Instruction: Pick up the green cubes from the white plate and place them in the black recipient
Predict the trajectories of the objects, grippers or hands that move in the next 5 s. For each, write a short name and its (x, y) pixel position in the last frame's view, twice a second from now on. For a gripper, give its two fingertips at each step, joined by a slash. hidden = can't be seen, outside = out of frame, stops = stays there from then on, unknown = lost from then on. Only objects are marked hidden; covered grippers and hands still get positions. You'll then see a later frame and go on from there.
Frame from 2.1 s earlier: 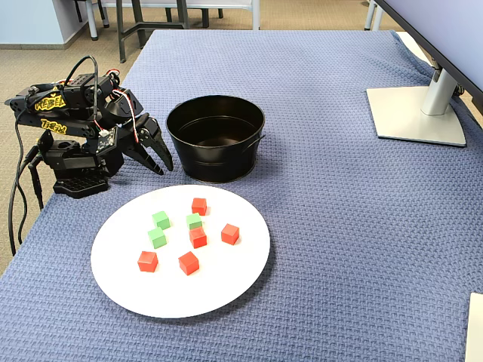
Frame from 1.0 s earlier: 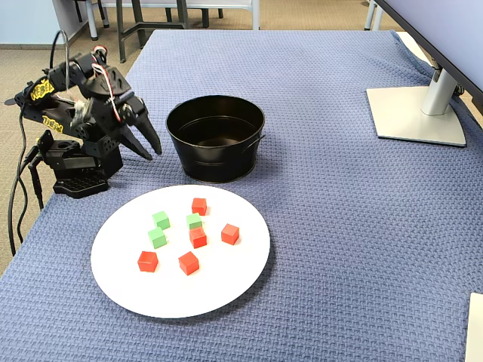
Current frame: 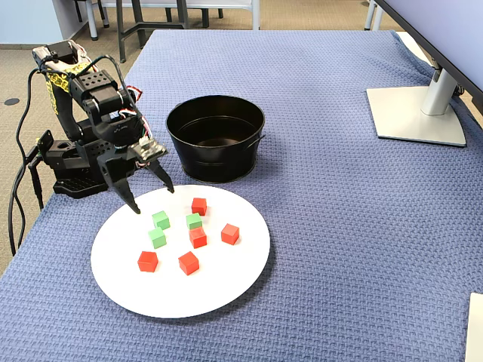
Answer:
green cube: (161, 220) (161, 220) (161, 220) (160, 219) (159, 218) (176, 199) (203, 169) (230, 139) stops
gripper: (143, 215)/(167, 203) (141, 228)/(166, 219) (150, 230)/(171, 223) (157, 229)/(173, 222) (157, 230)/(160, 229) (165, 179)/(168, 178) (212, 126)/(215, 125) (211, 126)/(237, 111) (161, 195)/(162, 195) (139, 233)/(179, 219) (142, 240)/(171, 227)

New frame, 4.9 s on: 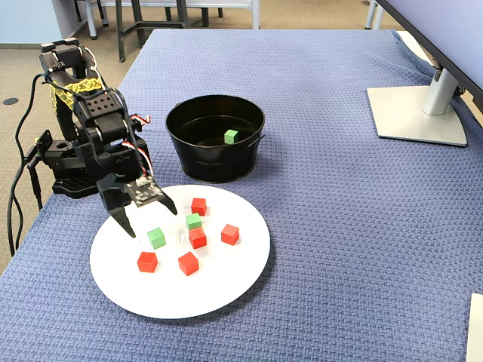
green cube: (157, 238) (157, 238) (156, 238) (162, 176) (199, 116) (213, 143) (214, 152) stops
green cube: (194, 222) (194, 222) (194, 222) (194, 222) (194, 222) (194, 222) (194, 222) (194, 222) (194, 222) (194, 222) (192, 212)
gripper: (138, 239)/(170, 225) (148, 247)/(170, 237) (151, 247)/(154, 246) (158, 187)/(161, 186) (200, 107)/(203, 105) (205, 118)/(228, 100) (178, 183)/(211, 172) (173, 222)/(202, 213) (176, 232)/(202, 223) (185, 232)/(209, 226) (185, 232)/(201, 228)

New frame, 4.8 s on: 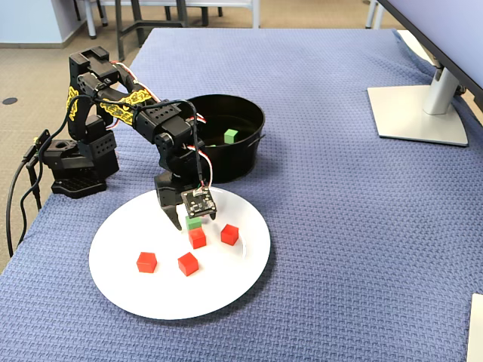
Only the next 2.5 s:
green cube: (194, 222) (189, 197) (188, 167) (209, 115) (216, 127) (222, 139)
gripper: (185, 232)/(206, 226) (186, 232)/(189, 231) (183, 167)/(186, 166) (212, 122)/(214, 120) (204, 102)/(224, 85) (167, 141)/(167, 141)

